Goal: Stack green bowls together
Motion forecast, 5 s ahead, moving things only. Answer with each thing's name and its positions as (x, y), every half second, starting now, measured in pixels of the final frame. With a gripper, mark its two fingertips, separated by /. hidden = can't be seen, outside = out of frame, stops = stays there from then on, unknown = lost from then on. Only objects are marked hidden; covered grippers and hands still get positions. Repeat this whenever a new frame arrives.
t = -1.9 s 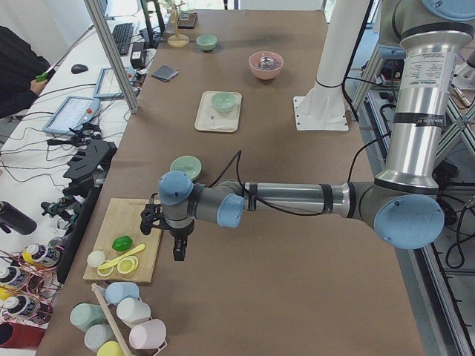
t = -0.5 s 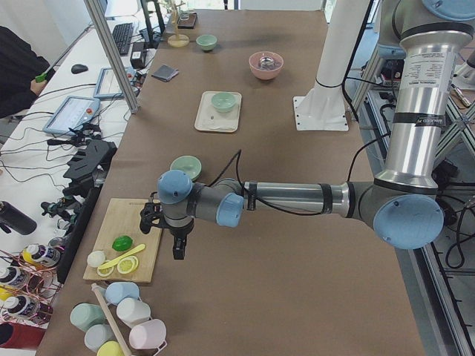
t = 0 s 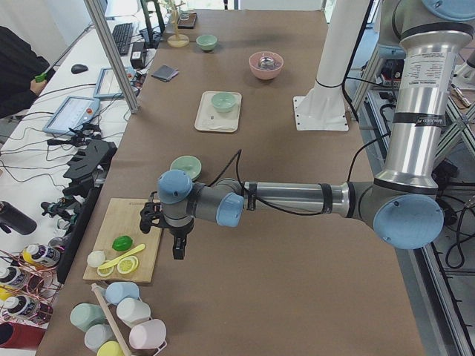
robot's left gripper: (181, 255)/(185, 229) (181, 254)/(185, 229) (181, 254)/(185, 229) (181, 253)/(185, 228) (180, 251)/(184, 226) (177, 246)/(183, 221) (174, 231)/(182, 209) (178, 218)/(183, 196) (180, 205)/(185, 184) (182, 193)/(184, 173) (187, 189)/(190, 172)
robot's right gripper: (227, 10)/(227, 5) (227, 10)/(227, 5) (227, 10)/(227, 5) (227, 10)/(227, 5) (227, 9)/(226, 4) (225, 8)/(225, 3) (221, 7)/(220, 2) (222, 7)/(221, 2) (222, 9)/(221, 4) (220, 10)/(219, 5) (216, 11)/(215, 6)

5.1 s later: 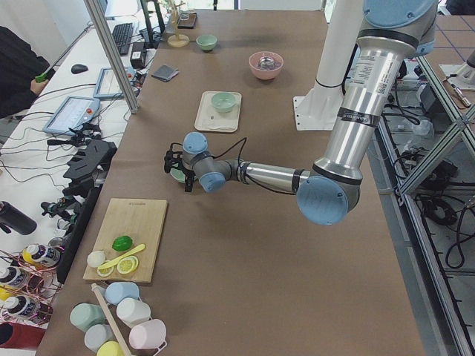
light green bowl: (186, 169) (186, 166) (186, 164) (190, 154) (197, 139) (204, 123) (208, 116) (211, 111) (214, 106) (218, 103) (222, 100)
robot's left gripper: (188, 189)/(190, 172) (190, 184)/(191, 177) (191, 181)/(191, 180) (189, 162)/(189, 161) (192, 139)/(192, 138) (200, 124)/(200, 123) (207, 110)/(207, 110) (208, 108)/(208, 107) (209, 107)/(208, 106) (215, 105)/(215, 104) (226, 104)/(226, 104)
robot's right gripper: (216, 11)/(215, 6) (215, 11)/(214, 6) (215, 11)/(214, 6) (213, 13)/(212, 8) (214, 23)/(212, 18) (209, 29)/(209, 24) (211, 35)/(211, 30) (212, 37)/(212, 34) (212, 37)/(212, 36) (209, 32)/(209, 32) (207, 30)/(207, 30)

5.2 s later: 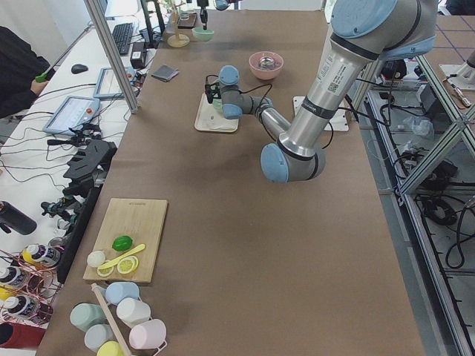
light green bowl: (203, 34) (201, 34) (200, 34) (201, 42) (209, 60) (218, 77) (222, 87) (223, 92) stops
robot's left gripper: (226, 104)/(226, 104) (225, 107)/(225, 104) (226, 107)/(224, 93) (214, 108)/(210, 91) (202, 116)/(198, 97) (197, 116)/(194, 97) (196, 118)/(193, 99) (196, 118)/(193, 99) (196, 117)/(193, 98) (192, 119)/(189, 100) (171, 138)/(169, 117)
robot's right gripper: (206, 30)/(206, 30) (205, 30)/(205, 30) (203, 30)/(203, 30) (203, 39)/(203, 39) (207, 58)/(207, 58) (216, 73)/(216, 73) (219, 82)/(219, 82) (219, 85)/(219, 85) (220, 86)/(217, 85) (212, 75)/(208, 73) (198, 48)/(198, 44)

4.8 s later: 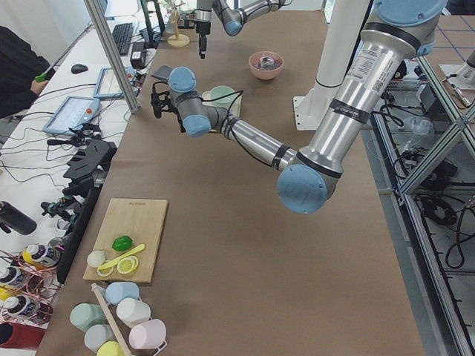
robot's left gripper: (183, 129)/(179, 109) (154, 159)/(155, 137) (159, 196)/(167, 176) (177, 225)/(183, 200) (182, 238)/(188, 212) (186, 253)/(191, 227) (186, 253)/(189, 226) (190, 258)/(192, 231) stops
robot's right gripper: (203, 60)/(202, 57) (197, 33)/(197, 27) (213, 16)/(211, 7) (225, 10)/(223, 2) (230, 12)/(227, 4) (229, 14)/(227, 7) (228, 12)/(228, 6) (230, 12)/(230, 5) stops

